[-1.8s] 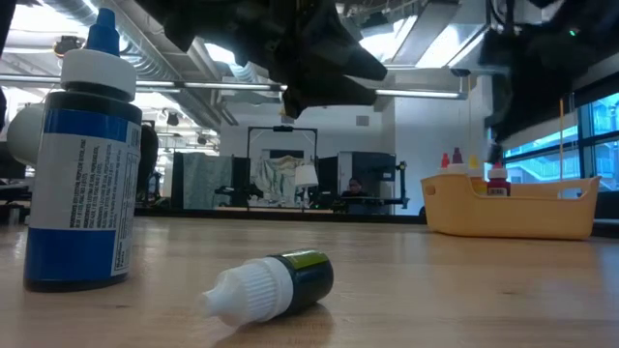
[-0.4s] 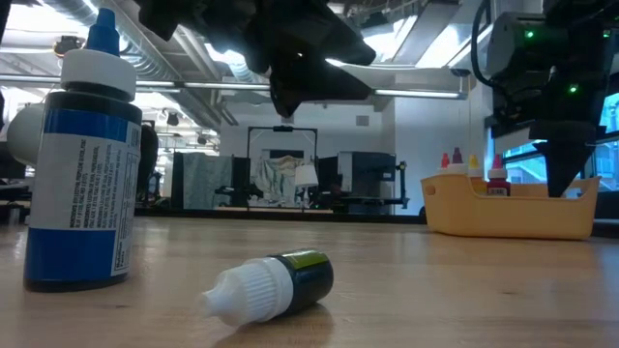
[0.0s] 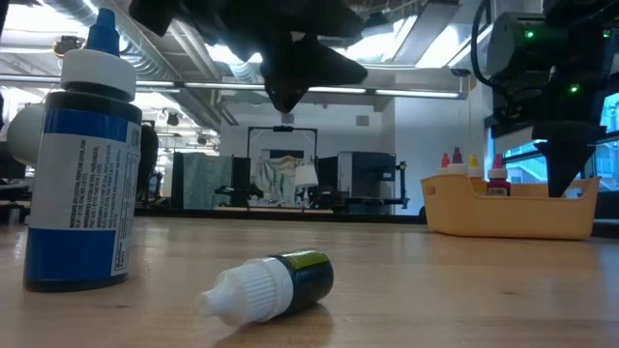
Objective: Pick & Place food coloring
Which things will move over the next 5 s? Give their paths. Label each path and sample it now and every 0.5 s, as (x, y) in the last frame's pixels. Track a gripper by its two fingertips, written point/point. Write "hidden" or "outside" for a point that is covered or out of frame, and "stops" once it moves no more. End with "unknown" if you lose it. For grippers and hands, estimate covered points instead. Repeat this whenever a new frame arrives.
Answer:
small green food coloring bottle with white cap: (269, 287) (269, 287) (269, 287) (269, 287) (269, 287) (269, 287) (252, 276) (235, 266) (232, 265) (224, 263) (283, 237)
robot's left gripper: (367, 76)/(363, 33) (368, 80)/(361, 22) (368, 83)/(368, 24) (350, 93)/(367, 36) (355, 145)/(399, 90) (267, 253)/(296, 252) (268, 288)/(303, 302) (264, 285)/(299, 296) (261, 284)/(290, 296) (235, 283)/(240, 290) (267, 265)/(271, 269)
robot's right gripper: (556, 197)/(557, 195) (557, 198)/(559, 196) (556, 198)/(559, 196) (552, 198)/(556, 195) (537, 196)/(542, 195) (522, 193)/(528, 193) (522, 193)/(528, 193) (523, 193)/(528, 193) (522, 193)/(527, 193) (522, 193)/(527, 193) (515, 180)/(520, 181)

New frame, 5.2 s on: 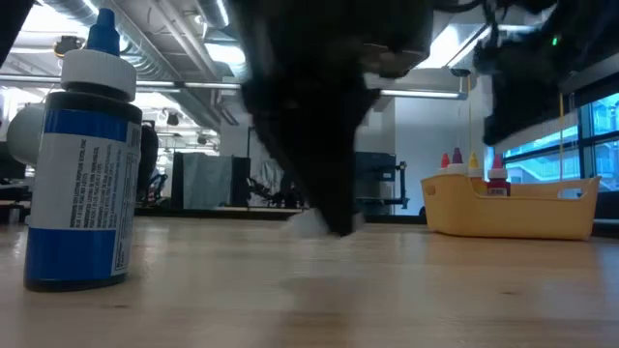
small green food coloring bottle with white cap: (325, 221) (427, 191) (408, 209) (428, 155) (447, 100) (463, 57) (463, 57) (466, 60) (480, 94) (501, 147) (529, 176)
robot's left gripper: (334, 230)/(341, 234) (441, 200)/(448, 199) (424, 218)/(429, 215) (442, 129)/(448, 117) (470, 82)/(475, 61) (482, 60)/(487, 37) (484, 57)/(491, 32) (484, 63)/(495, 22) (452, 99)/(465, 54) (440, 116)/(455, 71) (440, 114)/(455, 66)
robot's right gripper: (486, 144)/(490, 147) (513, 33)/(483, 51) (526, 91)/(499, 95) (508, 85)/(471, 81) (487, 62)/(448, 59) (494, 42)/(449, 44) (479, 43)/(460, 43) (481, 50)/(461, 52) (491, 83)/(475, 85) (497, 148)/(498, 147) (530, 180)/(533, 178)

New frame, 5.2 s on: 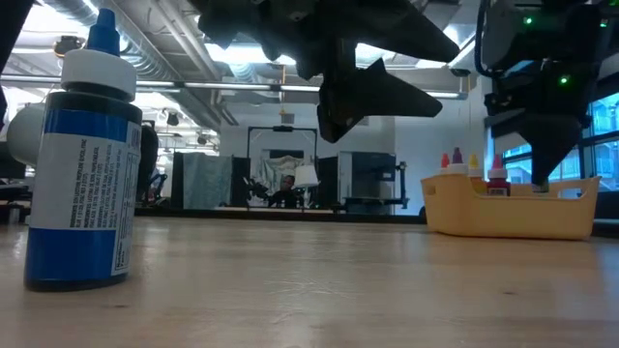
small green food coloring bottle with white cap: (541, 180) (557, 189) hidden hidden hidden hidden hidden hidden hidden hidden hidden
large blue food coloring bottle: (85, 164) (85, 164) (85, 164) (85, 164) (85, 164) (68, 163) (69, 162) (91, 162) (175, 147) (312, 129) (364, 155)
robot's left gripper: (442, 110)/(456, 59) (444, 105)/(458, 49) (441, 83)/(455, 30) (286, 43)/outside (163, 78)/(159, 39) (113, 116)/(100, 85) (66, 112)/(48, 90) (86, 116)/(76, 99) (233, 134)/(237, 119) (335, 110)/(341, 100) (383, 120)/(386, 114)
robot's right gripper: (538, 183)/(540, 180) (555, 189)/(556, 187) (556, 190)/(557, 186) (543, 187)/(545, 182) (517, 184)/(519, 181) (509, 183)/(510, 180) (506, 182)/(507, 179) stops

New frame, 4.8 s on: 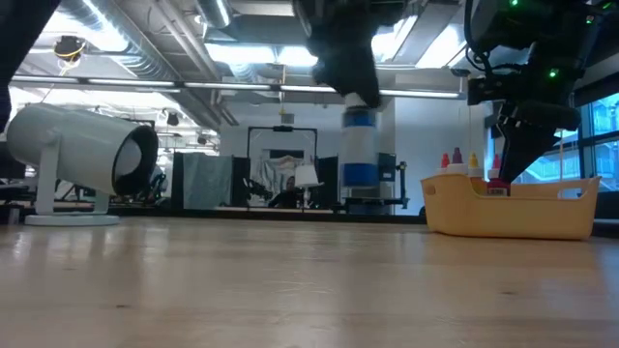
large blue food coloring bottle: (360, 137) (369, 181) (377, 186) (383, 190) (383, 190) (383, 190) (383, 190) (383, 190) (383, 190) (383, 190) (389, 188)
robot's left gripper: (371, 113)/(376, 106) (382, 155)/(385, 153) (389, 156)/(393, 154) (386, 144)/(390, 141) (361, 86)/(363, 79) (330, 34)/(329, 22) (286, 14)/outside (284, 21)/(281, 8) stops
robot's right gripper: (505, 182)/(503, 178) (502, 181)/(500, 178) (498, 180)/(497, 177) (499, 180)/(497, 177) (498, 177)/(495, 179) (450, 123)/(440, 133) (400, 37)/(387, 64) (393, 111)/(375, 122) (389, 151)/(370, 157) (389, 164)/(371, 168) (385, 163)/(375, 165)

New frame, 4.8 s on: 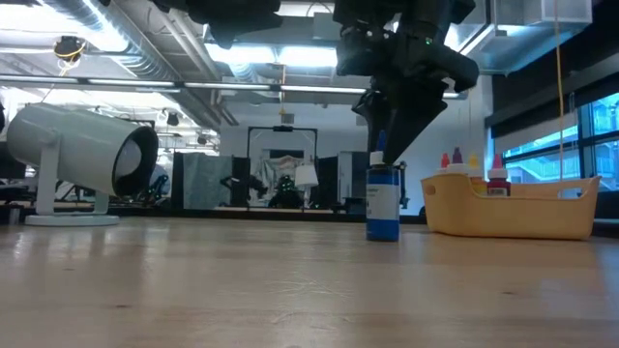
large blue food coloring bottle: (383, 190) (406, 166) (459, 99) (480, 138) (477, 158) (474, 179) (471, 188) (468, 188) stops
robot's left gripper: (284, 22)/(281, 8) (284, 22)/(281, 8) (283, 25)/(280, 12) (282, 26)/(279, 12) (282, 26)/(279, 13) (282, 27)/(279, 13) (282, 27)/(280, 13) (282, 27)/(280, 13) (282, 28)/(279, 15) (269, 18)/(265, 2) (207, 19)/(198, 1)
robot's right gripper: (388, 162)/(373, 166) (398, 136)/(388, 139) (465, 66)/(461, 71) (480, 116)/(475, 119) (471, 140)/(467, 142) (471, 162)/(468, 162) (464, 172)/(461, 173) (464, 173)/(461, 174) (454, 133)/(450, 138) (478, 74)/(472, 85) (497, 93)/(485, 104)

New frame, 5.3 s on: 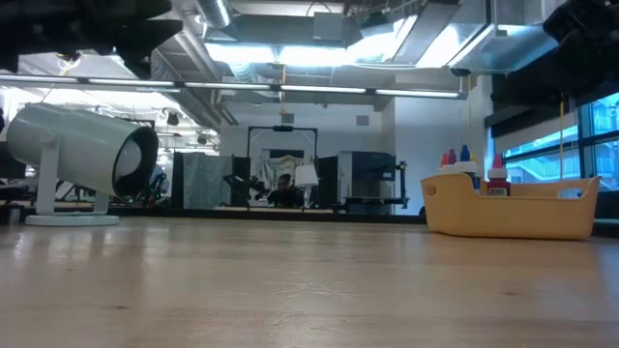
robot's left gripper: (183, 23)/(172, 5) (167, 27)/(157, 10) (164, 51)/(157, 37) (166, 62)/(160, 48) stops
robot's right gripper: (503, 87)/(491, 99) (516, 84)/(503, 98) (508, 101)/(497, 112) (506, 109)/(494, 111) (547, 93)/(514, 97) outside/(592, 72) outside/(592, 68) outside/(594, 45) outside/(585, 9) outside/(603, 0) outside/(603, 1)

